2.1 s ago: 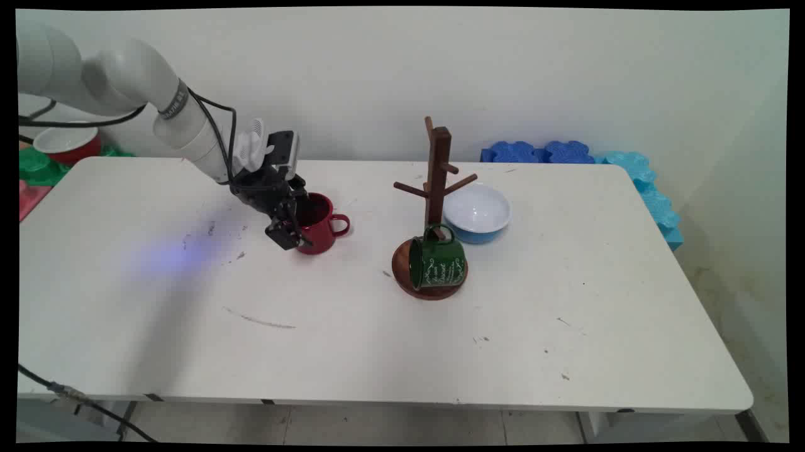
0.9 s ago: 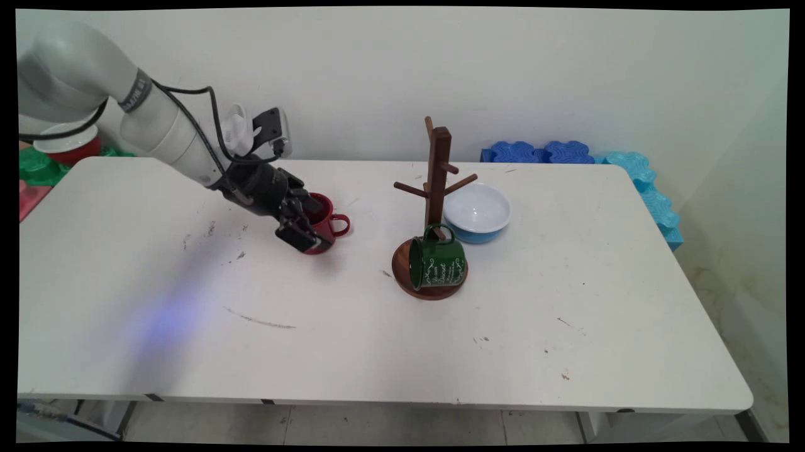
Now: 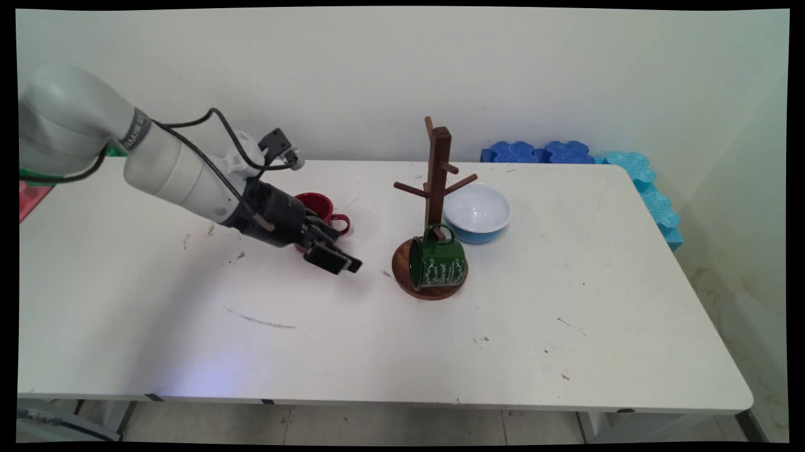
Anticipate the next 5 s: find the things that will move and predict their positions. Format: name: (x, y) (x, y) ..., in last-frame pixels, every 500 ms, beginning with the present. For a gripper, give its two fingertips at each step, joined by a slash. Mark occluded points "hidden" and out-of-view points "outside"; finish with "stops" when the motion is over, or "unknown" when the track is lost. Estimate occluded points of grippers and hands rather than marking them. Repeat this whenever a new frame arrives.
robot gripper: (357, 266)/(345, 235) (385, 271)/(367, 245) (409, 274)/(387, 251) (420, 273)/(398, 251) (431, 271)/(409, 250) (438, 273)/(415, 251) (443, 275)/(421, 253) (450, 278)/(428, 257) (451, 278)/(433, 262) (448, 275)/(438, 266) (445, 272)/(440, 269)

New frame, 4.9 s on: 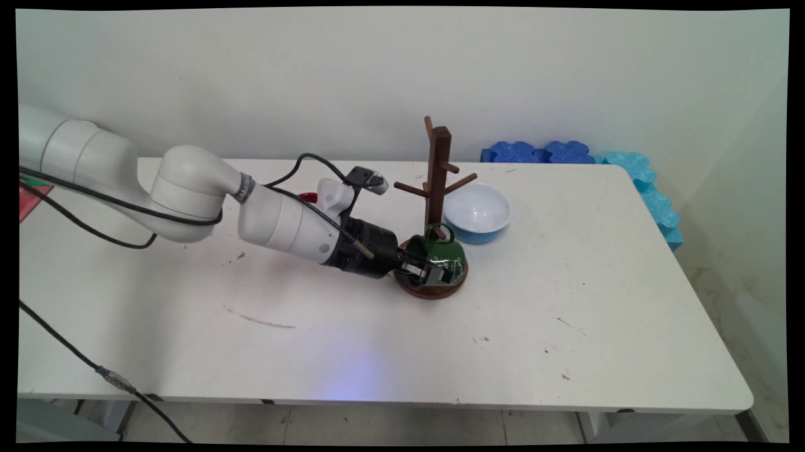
green mug: (438, 260) (438, 260) (438, 259) (440, 261) (445, 264) (449, 270) (442, 276) (416, 276) (376, 264) (348, 253) (325, 256)
robot gripper: (445, 272)/(440, 269) (445, 272)/(440, 269) (442, 272)/(438, 269) (442, 275)/(438, 271) (444, 278)/(441, 275) (444, 285)/(443, 281) (435, 294)/(435, 290) (408, 297)/(408, 293) (367, 286)/(367, 282) (334, 274)/(334, 270) (309, 274)/(310, 271)

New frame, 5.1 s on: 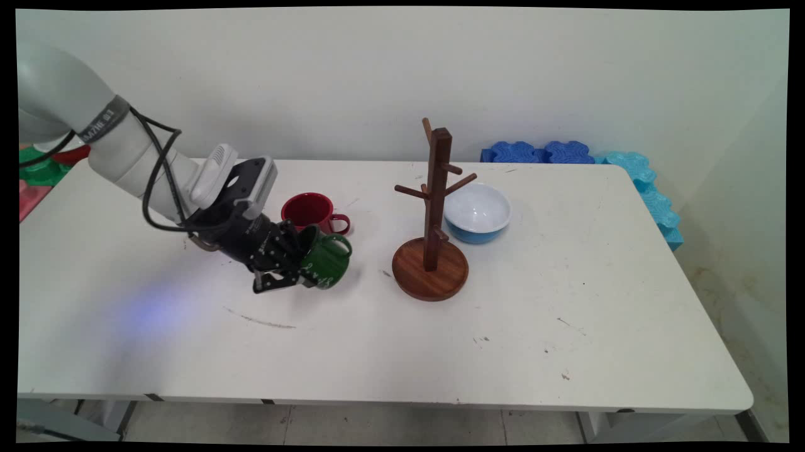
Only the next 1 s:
green mug: (322, 257) (304, 264) (292, 267)
robot gripper: (306, 275)/(307, 271) (287, 279)/(289, 275) (275, 281)/(277, 277)

